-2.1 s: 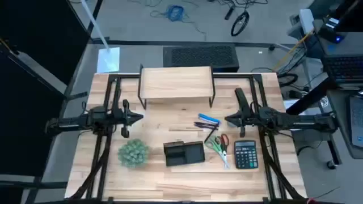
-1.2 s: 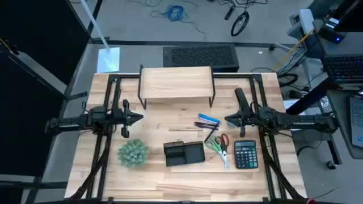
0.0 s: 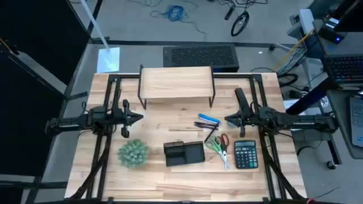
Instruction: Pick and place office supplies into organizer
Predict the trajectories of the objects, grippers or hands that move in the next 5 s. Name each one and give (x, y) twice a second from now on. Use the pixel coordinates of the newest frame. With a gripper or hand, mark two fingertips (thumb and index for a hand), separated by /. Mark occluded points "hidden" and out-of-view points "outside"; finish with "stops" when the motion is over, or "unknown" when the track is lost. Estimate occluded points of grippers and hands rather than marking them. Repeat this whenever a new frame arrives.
right gripper: (225, 117)/(225, 119) (225, 117)/(225, 119) (225, 117)/(225, 119) (225, 117)/(225, 119) (225, 117)/(225, 119) (225, 117)/(225, 119) (225, 117)/(225, 119) (225, 116)/(225, 118) (229, 113)/(229, 115) (232, 115)/(233, 116) (235, 119)/(236, 121)

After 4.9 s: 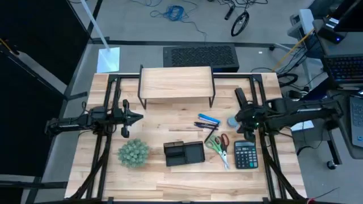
black calculator: (246, 154) (246, 154) (246, 154) (246, 154) (246, 154) (248, 157) (247, 160) (241, 158) (234, 155) (227, 151) (216, 135)
right gripper: (234, 117)/(235, 120) (239, 125)/(240, 128) (243, 133)/(244, 137) (244, 138)/(245, 142) (244, 142)/(246, 147) (246, 145)/(247, 148) (246, 147)/(246, 150) (242, 145)/(242, 148) (237, 142)/(237, 144) (232, 139)/(232, 141) (221, 122)/(221, 125)

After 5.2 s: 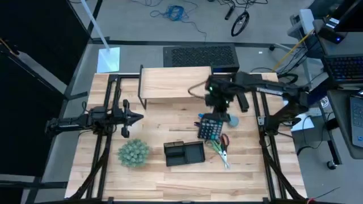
black calculator: (211, 127) (200, 99) (199, 85) (196, 79) (200, 78) (201, 80) (201, 78) stops
right gripper: (216, 114)/(216, 117) (206, 87)/(206, 90) (206, 74)/(206, 76) (202, 66)/(202, 69) (205, 66)/(205, 69) (205, 68)/(205, 71) (204, 67)/(205, 71) (202, 67)/(204, 72) (199, 71)/(201, 76) (190, 79)/(191, 85) (190, 81)/(191, 87)
operator's hand: outside outside outside outside (232, 191)/(235, 179) (227, 191)/(231, 180) (225, 190)/(226, 177) (223, 193)/(222, 177) (216, 202)/(215, 190) (184, 199)/(205, 196) (179, 199)/(205, 197)

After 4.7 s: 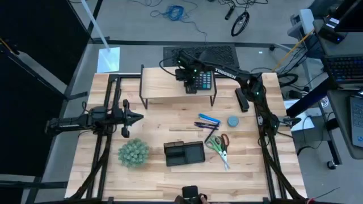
right gripper: (188, 81)/(189, 87) (191, 81)/(192, 87) (194, 80)/(195, 86) (195, 81)/(196, 87) (195, 87)/(196, 92) (197, 112)/(198, 117) (199, 137)/(200, 143) (198, 144)/(201, 150) (192, 143)/(195, 149) (190, 145)/(192, 151) (190, 146)/(192, 150)
operator's hand: (178, 198)/(202, 197) (180, 199)/(206, 197) (184, 200)/(211, 199) (185, 201)/(213, 199) outside outside outside outside outside outside outside

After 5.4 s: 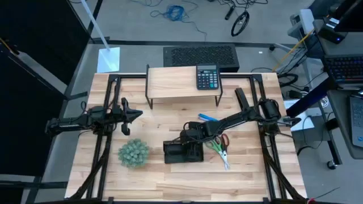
black mesh desk organizer: (183, 152) (182, 144) (180, 135) (174, 104) (172, 87) (171, 79) (170, 75) stops
right gripper: (190, 146)/(191, 148) (190, 140)/(191, 142) (189, 129)/(190, 131) (185, 98)/(186, 100) (181, 80)/(183, 83) (180, 72)/(181, 74) (181, 69)/(182, 71) (181, 67)/(183, 72) (183, 67)/(185, 73) (183, 83)/(184, 90) (182, 103)/(183, 109)
operator's hand: outside outside outside outside outside (193, 202)/(195, 196) (192, 199)/(195, 189) (189, 199)/(193, 184) (196, 203)/(201, 194) outside outside

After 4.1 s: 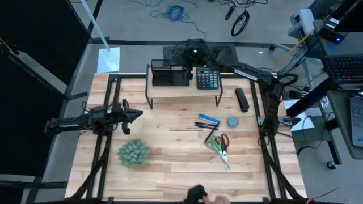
left gripper: (143, 111)/(143, 113) (146, 108)/(146, 110) (148, 105)/(148, 107) (150, 103)/(150, 105) stops
right gripper: (183, 67)/(185, 74) (182, 87)/(184, 93) (181, 107)/(183, 113) (181, 120)/(182, 126) (181, 123)/(182, 129) (181, 126)/(183, 132) (191, 129)/(194, 133) (202, 131)/(208, 135) (206, 135)/(212, 139) stops

